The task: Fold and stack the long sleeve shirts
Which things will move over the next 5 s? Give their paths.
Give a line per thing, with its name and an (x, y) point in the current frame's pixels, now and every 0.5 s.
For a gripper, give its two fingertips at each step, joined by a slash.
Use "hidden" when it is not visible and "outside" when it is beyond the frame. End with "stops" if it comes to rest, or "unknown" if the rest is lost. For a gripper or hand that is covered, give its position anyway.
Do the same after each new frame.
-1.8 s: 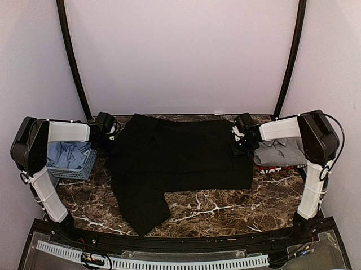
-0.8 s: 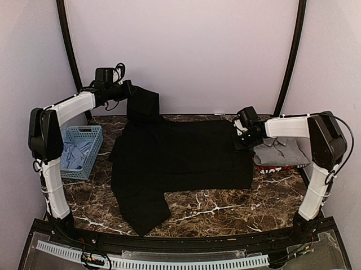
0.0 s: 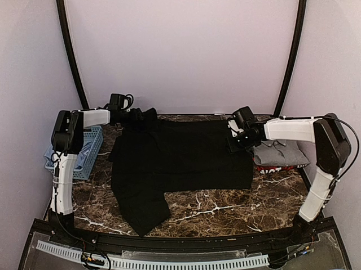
black long sleeve shirt: (172, 162) (172, 162) (172, 162) (173, 163) (172, 168) stops
robot's left gripper: (133, 121)/(144, 117) (114, 114)/(130, 108) (128, 166)/(143, 163) (126, 183)/(138, 180) (120, 195)/(130, 192) (116, 176)/(129, 172) (121, 162)/(135, 159) (123, 165)/(137, 162) (120, 168)/(134, 165) (120, 147)/(137, 143) (122, 165)/(139, 163)
robot's right gripper: (226, 148)/(235, 146) (223, 166)/(233, 163) (227, 177)/(235, 174) (229, 182)/(237, 181) (231, 189)/(239, 189) (224, 168)/(234, 167) (215, 139)/(223, 138) (220, 139)/(228, 139) (225, 138)/(233, 138) (221, 129)/(230, 128) (223, 183)/(233, 178)

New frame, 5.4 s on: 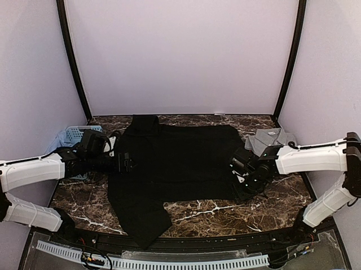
black long sleeve shirt: (172, 169) (172, 169) (172, 169) (172, 169) (172, 169) (173, 167) (173, 164) (175, 158) stops
robot's left gripper: (124, 167)/(139, 164) (125, 168)/(140, 165) (128, 184)/(142, 183) (121, 209)/(139, 212) (127, 211)/(132, 212) (134, 203)/(134, 203) (125, 183)/(126, 183) (128, 169)/(128, 169) (133, 164)/(134, 164) (132, 163)/(134, 163) (131, 155)/(138, 153)
robot's right gripper: (235, 199)/(249, 193) (236, 204)/(248, 198) (237, 201)/(242, 198) (238, 198)/(238, 198) (239, 196)/(239, 196) (241, 195)/(241, 195) (242, 192)/(243, 192) (240, 171)/(240, 171) (235, 164)/(241, 161) (233, 162)/(239, 159) (210, 172)/(220, 168)

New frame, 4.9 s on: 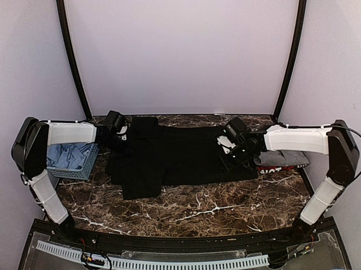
robot's left gripper: (131, 155)/(137, 154) (123, 138)/(136, 135) (118, 139)/(134, 135) (116, 140)/(132, 136) (114, 154)/(128, 149) (113, 170)/(123, 165) (115, 169)/(125, 164) (121, 171)/(133, 166) (128, 170)/(139, 168) (130, 176)/(138, 176) (135, 176)/(136, 176)
robot's right gripper: (218, 169)/(227, 165) (167, 193)/(178, 188) (148, 195)/(157, 191) (149, 191)/(149, 191) (145, 162)/(145, 162) (153, 158)/(153, 158) (165, 144)/(167, 148) (168, 145)/(173, 151) (174, 142)/(182, 146) (175, 144)/(183, 147) (176, 147)/(183, 149)

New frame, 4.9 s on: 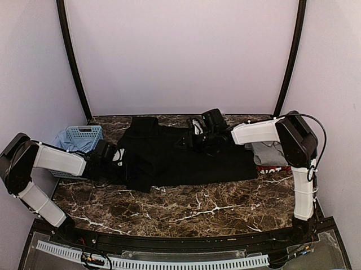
robot's left gripper: (134, 177)/(137, 176) (139, 160)/(139, 160) (142, 116)/(142, 116) (149, 111)/(149, 111) (157, 113)/(157, 113) (162, 117)/(162, 116) (162, 120)/(162, 120) (161, 139)/(165, 135) (151, 148)/(159, 146) (145, 153)/(155, 151) (141, 154)/(151, 152)
robot's right gripper: (176, 146)/(183, 149) (177, 149)/(185, 151) (182, 143)/(190, 144) (185, 148)/(195, 149) (186, 127)/(195, 131) (173, 129)/(181, 137) (169, 129)/(170, 130) (186, 108)/(186, 108) (202, 125)/(202, 125) (210, 136)/(210, 136) (217, 126)/(218, 126)

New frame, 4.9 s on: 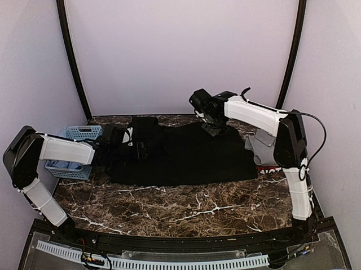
robot's left gripper: (142, 154)/(152, 152) (129, 148)/(142, 146) (130, 155)/(142, 153) (128, 161)/(140, 160) (126, 157)/(138, 155) (127, 153)/(139, 151) (126, 152)/(138, 151) (125, 151)/(138, 150) (122, 150)/(137, 148) (118, 151)/(134, 148) (118, 152)/(134, 149)
robot's right gripper: (218, 127)/(218, 127) (209, 107)/(210, 107) (209, 103)/(209, 102) (211, 131)/(211, 131) (215, 167)/(215, 167) (202, 184)/(214, 169) (176, 160)/(192, 153) (162, 162)/(173, 160) (161, 146)/(161, 146) (167, 132)/(167, 132) (165, 138)/(170, 133)

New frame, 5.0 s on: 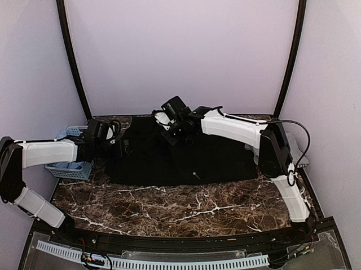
robot's left gripper: (118, 153)/(135, 150) (121, 155)/(137, 152) (131, 147)/(144, 144) (141, 147)/(149, 145) (147, 149)/(150, 147) (147, 149)/(148, 148) (139, 145)/(141, 145) (138, 144)/(138, 144) (130, 143)/(130, 143) (126, 144)/(133, 144) (122, 137)/(131, 136)
robot's right gripper: (165, 139)/(172, 132) (176, 157)/(189, 150) (166, 157)/(179, 151) (177, 148)/(179, 147) (186, 147)/(186, 147) (191, 150)/(191, 150) (183, 134)/(183, 134) (180, 129)/(180, 129) (171, 146)/(181, 140) (176, 167)/(186, 161) (177, 163)/(183, 159)

